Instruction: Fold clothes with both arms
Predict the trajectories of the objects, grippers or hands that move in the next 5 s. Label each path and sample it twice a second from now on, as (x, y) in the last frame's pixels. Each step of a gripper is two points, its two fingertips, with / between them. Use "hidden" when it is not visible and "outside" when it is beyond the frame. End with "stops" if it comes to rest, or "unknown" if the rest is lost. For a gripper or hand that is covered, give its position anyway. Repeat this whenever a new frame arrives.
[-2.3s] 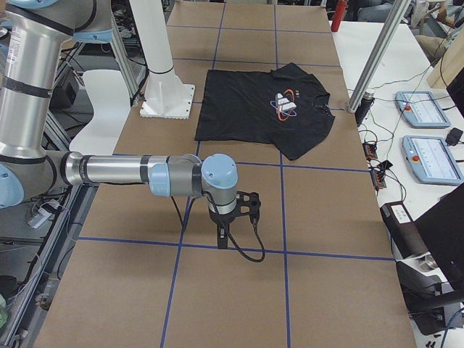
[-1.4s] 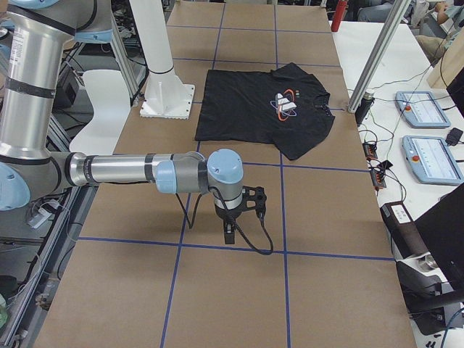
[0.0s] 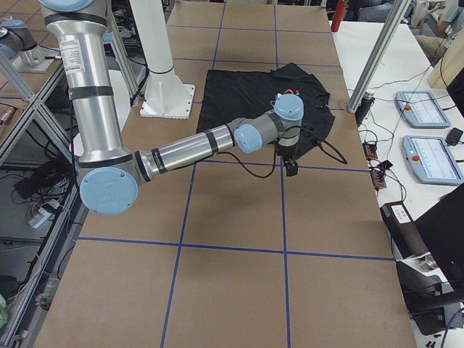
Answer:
robot's left gripper: outside outside/(280, 3) (284, 3)/(279, 7) stops
robot's right gripper: (279, 156)/(288, 174) (291, 138)/(296, 156) (297, 143)/(300, 160) (294, 149)/(297, 164) (292, 153)/(295, 164) (292, 155)/(294, 162) (293, 157)/(294, 160) (297, 160)/(297, 160) (299, 168)/(299, 168) (303, 161)/(303, 161) (306, 133)/(306, 134)

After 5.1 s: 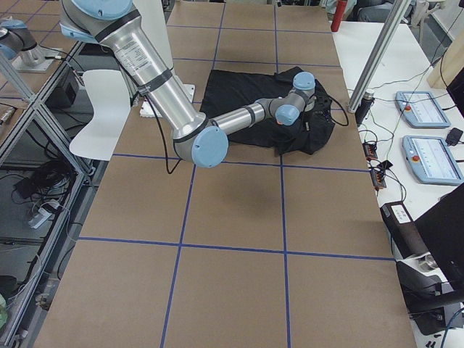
robot's left gripper: (284, 4)/(279, 8) (285, 4)/(279, 8) (285, 4)/(279, 8) (285, 4)/(279, 8) (285, 4)/(279, 9) (292, 13)/(289, 18) (305, 25)/(304, 31) (300, 50)/(301, 57) (298, 60)/(299, 66) (297, 65)/(298, 70) (296, 67)/(297, 71)
robot's right gripper: (305, 129)/(305, 130) (303, 113)/(303, 113) (304, 111)/(304, 111) (306, 112)/(306, 112) (306, 109)/(307, 115) (306, 99)/(309, 111) (303, 112)/(308, 125) (298, 127)/(304, 141) stops

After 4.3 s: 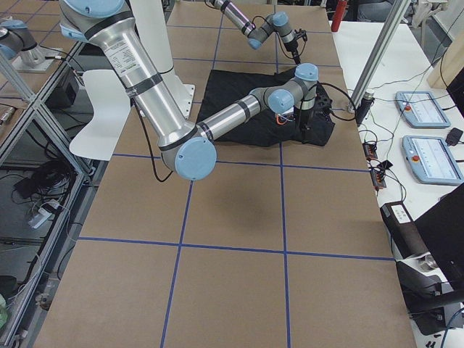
robot's left gripper: (298, 62)/(299, 68) (296, 66)/(297, 71) (297, 67)/(297, 71) (298, 68)/(298, 68) (301, 64)/(301, 64) (303, 64)/(303, 64) (301, 77)/(301, 77) (298, 90)/(298, 90) (301, 92)/(301, 92) (298, 86)/(302, 91) (281, 72)/(282, 78)
robot's right gripper: (297, 129)/(303, 143) (297, 130)/(303, 143) (296, 130)/(303, 144) (296, 130)/(302, 144) (296, 129)/(302, 143) (295, 129)/(302, 143) (295, 129)/(302, 143) (295, 129)/(302, 143) (295, 129)/(301, 143) (295, 129)/(301, 143) (283, 122)/(286, 136)

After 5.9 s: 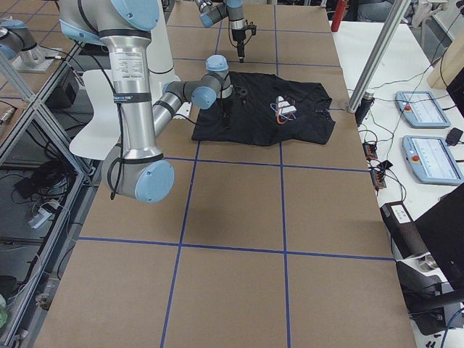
robot's left gripper: (244, 59)/(243, 64) (223, 63)/(222, 68) (214, 62)/(213, 67) (213, 67)/(212, 71) (213, 71)/(213, 73) stops
robot's right gripper: (231, 115)/(230, 129) (211, 116)/(209, 130) (206, 116)/(204, 130) (205, 118)/(203, 132) (205, 118)/(203, 132) (205, 119)/(203, 133) (204, 122)/(202, 136) (202, 129)/(201, 142) (200, 130)/(199, 142) (197, 132)/(197, 141) (195, 134)/(195, 141)

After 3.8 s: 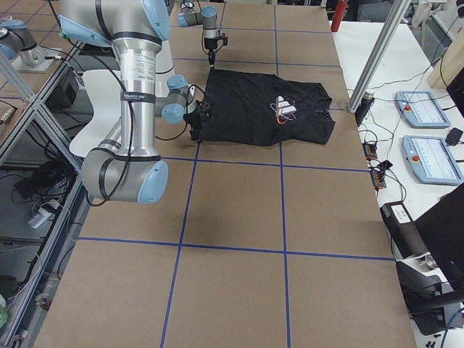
black printed T-shirt: (263, 109) (263, 109) (263, 109) (262, 109) (261, 109) (260, 108) (257, 107) (250, 106) (242, 105) (246, 104) (253, 104)
robot's left gripper: (212, 72)/(212, 72) (212, 72)/(212, 72) (212, 72)/(212, 72) (212, 72)/(212, 72) (212, 72)/(212, 72) (211, 70)/(211, 70) (199, 59)/(199, 59) (185, 48)/(185, 48) (199, 48)/(199, 48) (224, 49)/(224, 49) (246, 45)/(246, 45)
robot's right gripper: (201, 130)/(200, 142) (198, 132)/(197, 141) (196, 133)/(196, 141) (194, 135)/(194, 140) (194, 136)/(194, 138) (195, 133)/(195, 133) (182, 124)/(182, 125) (164, 113)/(164, 114) (182, 115)/(182, 115) (211, 121)/(211, 121) (228, 115)/(228, 116)

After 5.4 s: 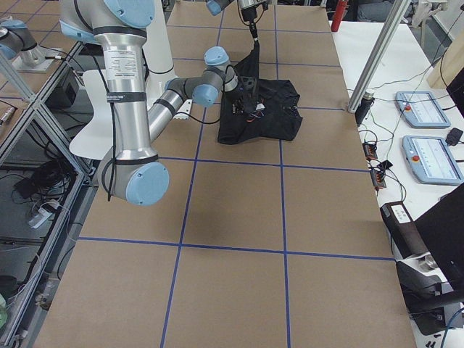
black printed T-shirt: (258, 104) (260, 105) (261, 106) (263, 106) (265, 107) (266, 108) stops
robot's left gripper: (256, 46)/(256, 46) (265, 51)/(265, 51) (271, 56)/(271, 56) (283, 63)/(283, 63) (287, 69)/(287, 69) (288, 73)/(288, 73) (289, 73)/(289, 73) (289, 72)/(289, 73) (288, 68)/(290, 72) (273, 65)/(274, 69) (251, 68)/(250, 72)
robot's right gripper: (243, 114)/(242, 114) (262, 119)/(262, 120) (275, 123)/(275, 124) (283, 128)/(283, 128) (288, 134)/(288, 135) (292, 138)/(292, 138) (292, 141)/(292, 141) (292, 143)/(292, 143) (299, 132)/(298, 139) (297, 126)/(298, 140) (297, 126)/(298, 140)

